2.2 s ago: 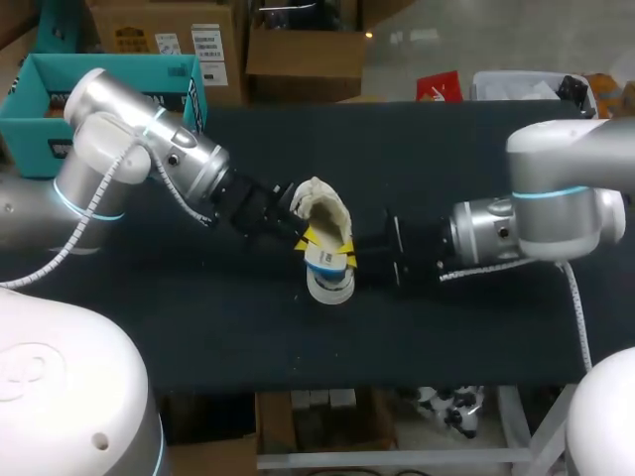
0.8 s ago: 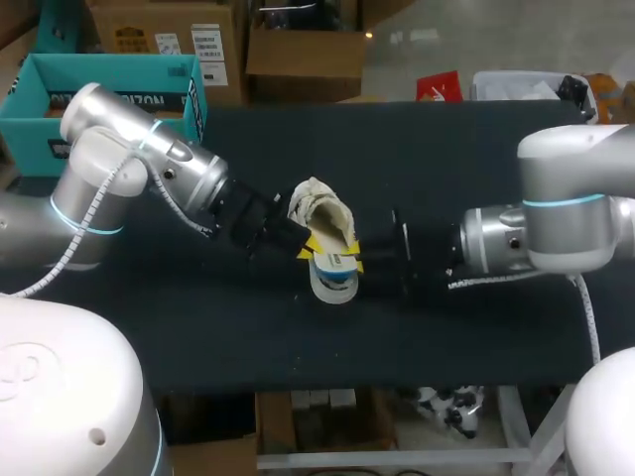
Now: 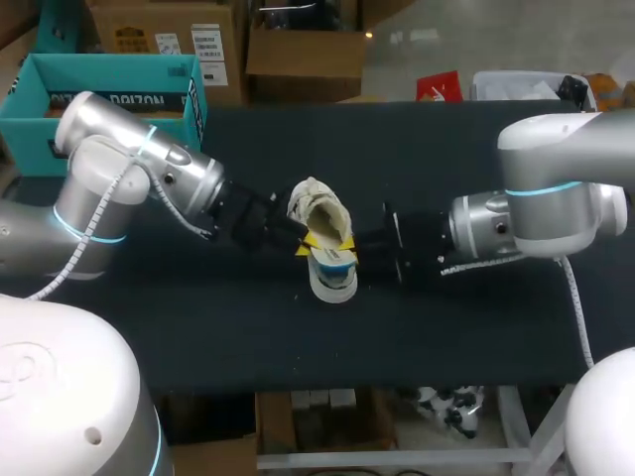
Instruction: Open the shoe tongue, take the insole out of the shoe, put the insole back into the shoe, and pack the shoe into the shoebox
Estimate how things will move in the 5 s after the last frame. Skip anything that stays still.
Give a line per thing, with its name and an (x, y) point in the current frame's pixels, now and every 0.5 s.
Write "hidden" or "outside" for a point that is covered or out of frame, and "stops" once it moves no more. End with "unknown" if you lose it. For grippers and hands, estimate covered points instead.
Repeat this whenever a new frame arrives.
robot's left gripper: (313, 245) (317, 250) (318, 250) (317, 246) (316, 249) (320, 251) (321, 250) (320, 249) (301, 235) (273, 211) (257, 208)
robot's right gripper: (345, 253) (345, 254) (348, 261) (347, 256) (345, 253) (347, 256) (347, 262) (345, 256) (345, 266) (346, 267) (338, 259)

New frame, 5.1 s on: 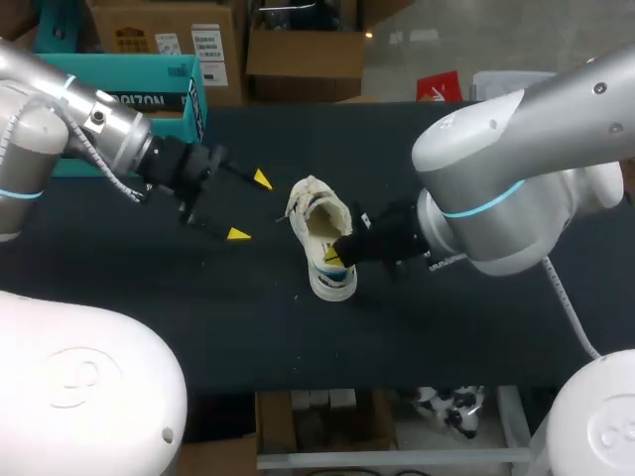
robot's left gripper: (254, 208) (255, 194) (259, 197) (259, 200) (270, 199) (269, 212) (279, 231) (279, 231) (288, 234) (309, 230) (304, 233)
robot's right gripper: (334, 259) (327, 268) (331, 274) (340, 256) (355, 245) (362, 224) (389, 212) (423, 197) (436, 195) (444, 207) (449, 201)

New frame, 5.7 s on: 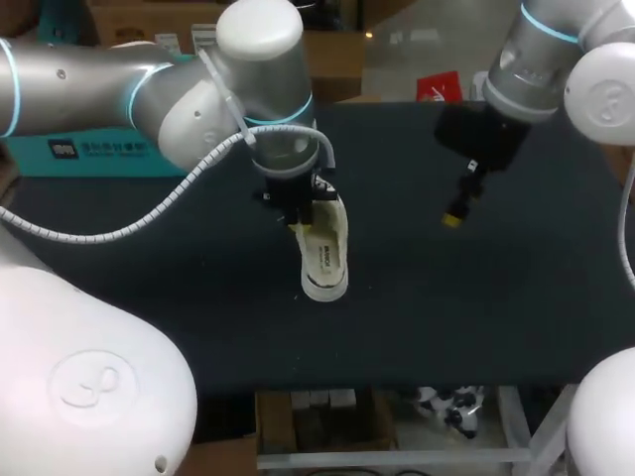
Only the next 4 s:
white and black sneaker: (320, 237) (300, 207) (262, 142) (185, 70) (113, 58) (97, 80) (105, 92) (112, 105) (117, 112)
white insole with blue underside: (321, 239) (298, 213) (260, 150) (181, 81) (111, 69) (95, 90) (103, 102) (111, 114) (116, 121)
robot's left gripper: (300, 223) (289, 194) (252, 117) (164, 26) (91, 19) (77, 49) (96, 82) (107, 92) (111, 63)

